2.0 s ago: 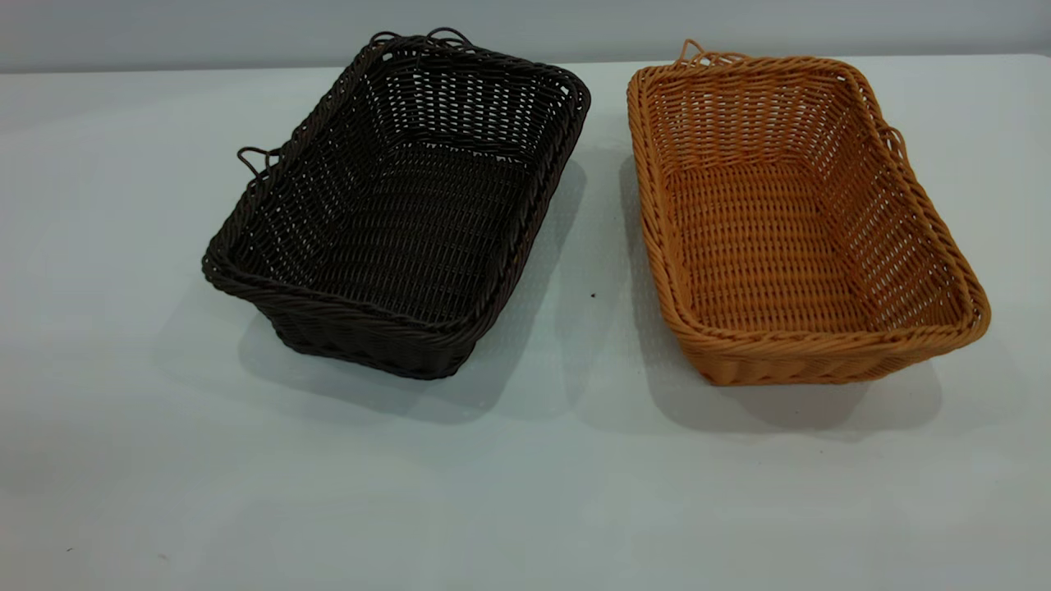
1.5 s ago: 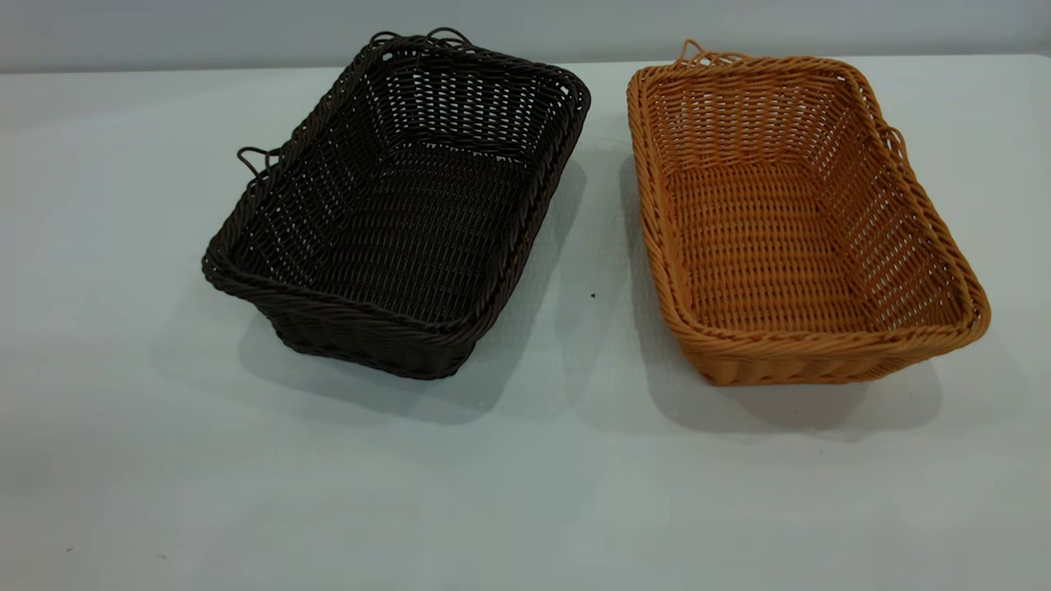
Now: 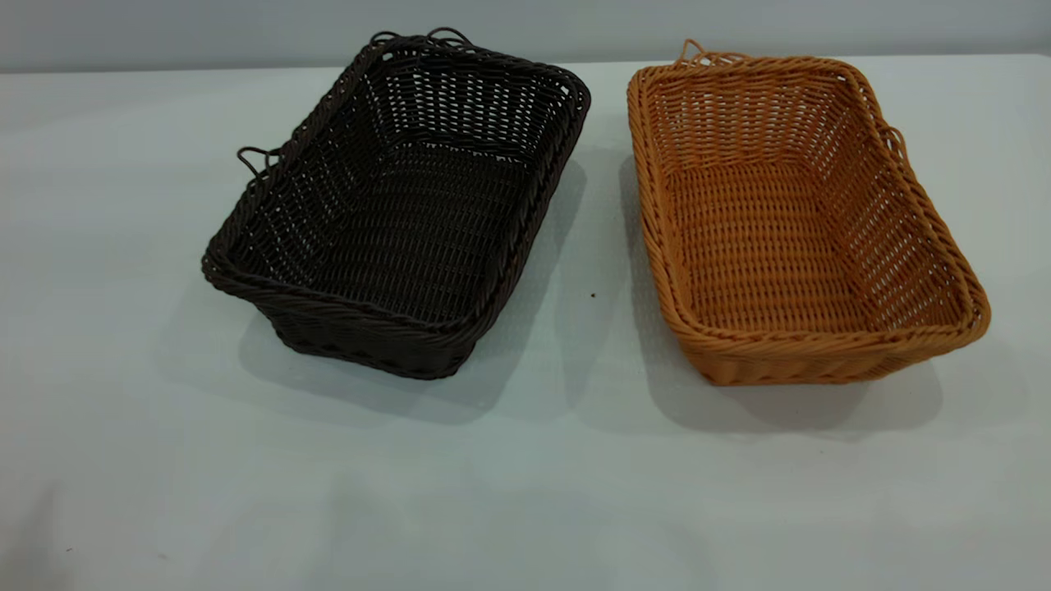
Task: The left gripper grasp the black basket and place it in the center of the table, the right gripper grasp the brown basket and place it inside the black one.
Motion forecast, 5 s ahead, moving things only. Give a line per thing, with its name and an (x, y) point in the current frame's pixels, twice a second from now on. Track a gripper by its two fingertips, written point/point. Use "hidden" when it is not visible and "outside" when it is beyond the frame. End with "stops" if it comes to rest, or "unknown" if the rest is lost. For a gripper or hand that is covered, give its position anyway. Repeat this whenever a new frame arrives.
black wicker basket: (399, 207) (399, 207) (399, 207) (380, 172) (361, 137) (351, 119) (343, 108) (369, 162) (460, 283) (497, 328) (499, 322)
brown wicker basket: (798, 220) (798, 220) (798, 220) (798, 220) (798, 220) (794, 211) (789, 200) (837, 134) (857, 64) (861, 34) (833, 36)
left gripper: outside outside (187, 54)/(273, 69) (217, 71)/(274, 84) (246, 88)/(276, 100) (251, 78)/(274, 90) (249, 60)/(272, 73) (301, 85)/(318, 102) (427, 172)/(429, 192) (480, 145)/(470, 166) (483, 51)/(466, 71)
right gripper: outside outside outside outside (834, 199)/(897, 327) (837, 232)/(877, 334) (840, 276)/(851, 343) (905, 206)/(911, 253) (955, 141)/(982, 171) (973, 112)/(1009, 135) (957, 112)/(996, 132)

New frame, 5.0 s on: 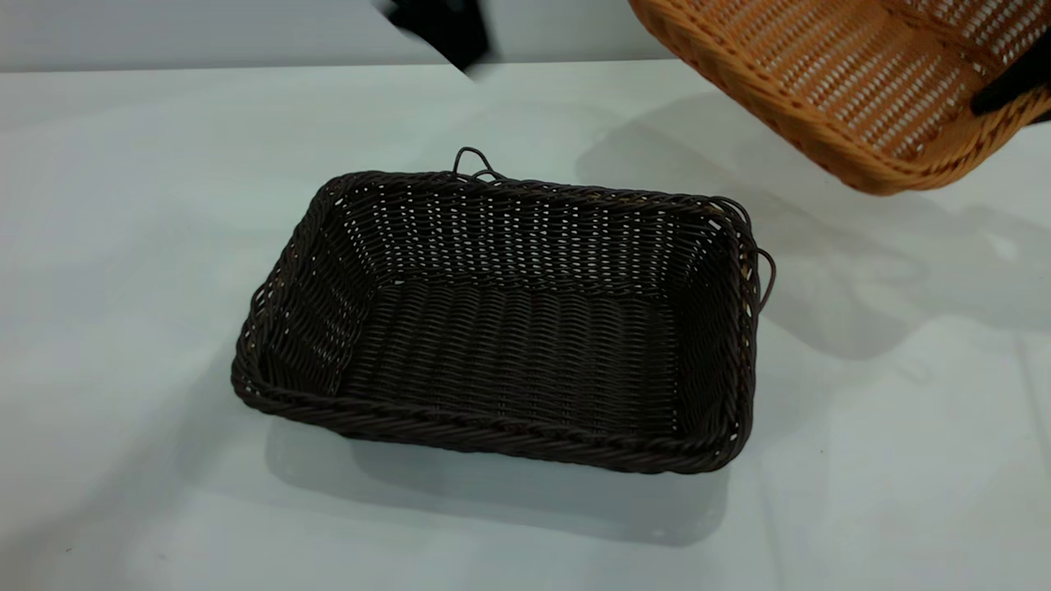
brown wicker basket: (854, 30) (593, 110) (478, 235) (486, 283) stops
right gripper: (970, 108)/(1008, 130) (798, 153)/(850, 153) (711, 268)/(762, 258) (695, 296)/(752, 297) (711, 269)/(829, 282) outside outside outside outside outside outside

